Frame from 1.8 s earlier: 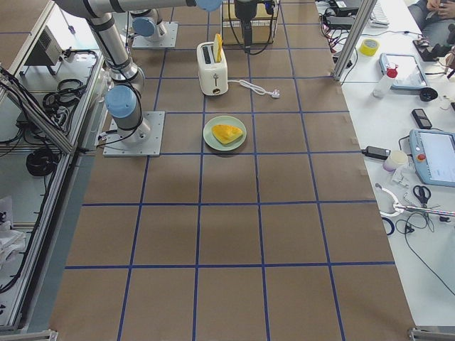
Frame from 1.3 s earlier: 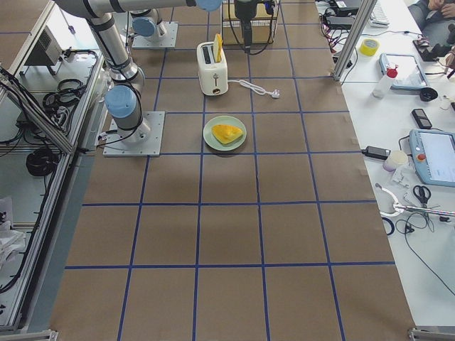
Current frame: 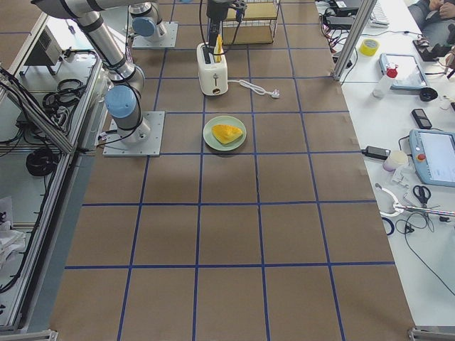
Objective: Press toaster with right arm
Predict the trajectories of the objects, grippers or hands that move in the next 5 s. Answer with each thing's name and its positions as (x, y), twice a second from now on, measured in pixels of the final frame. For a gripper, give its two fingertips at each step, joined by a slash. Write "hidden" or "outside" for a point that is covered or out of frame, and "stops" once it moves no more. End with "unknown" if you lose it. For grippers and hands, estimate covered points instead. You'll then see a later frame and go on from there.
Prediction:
black robot gripper: (210, 52)/(212, 52) (210, 57)/(212, 57) (210, 63)/(212, 63) (211, 68)/(213, 68) (212, 74)/(214, 74) (213, 77)/(215, 77) (213, 79)/(215, 79) (213, 81)/(216, 81) (214, 82)/(216, 82) (214, 84)/(216, 84) (214, 86)/(216, 86)

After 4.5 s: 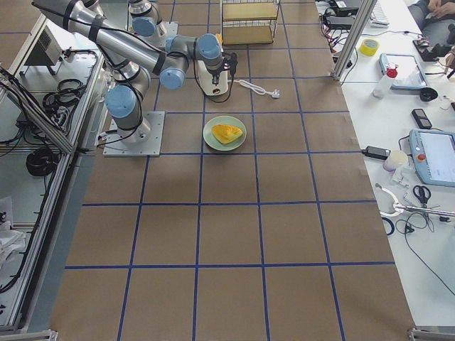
black robot gripper: (214, 84)/(216, 84) (214, 86)/(216, 86) (214, 89)/(216, 89) (213, 91)/(215, 91) (217, 93)/(219, 93) (221, 91)/(223, 91) (224, 82)/(226, 82) (228, 72)/(230, 72) (232, 61)/(234, 61) (237, 50)/(239, 50) (243, 47)/(245, 47)

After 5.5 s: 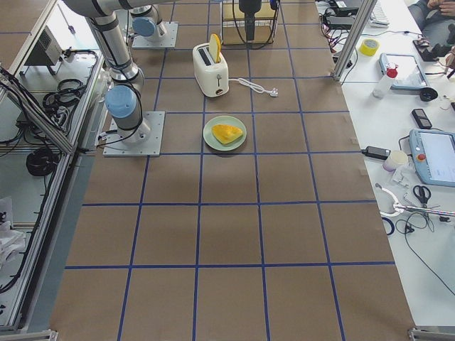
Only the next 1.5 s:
black robot gripper: (249, 44)/(251, 44) (250, 49)/(252, 49) (251, 53)/(253, 53) (251, 55)/(253, 55)

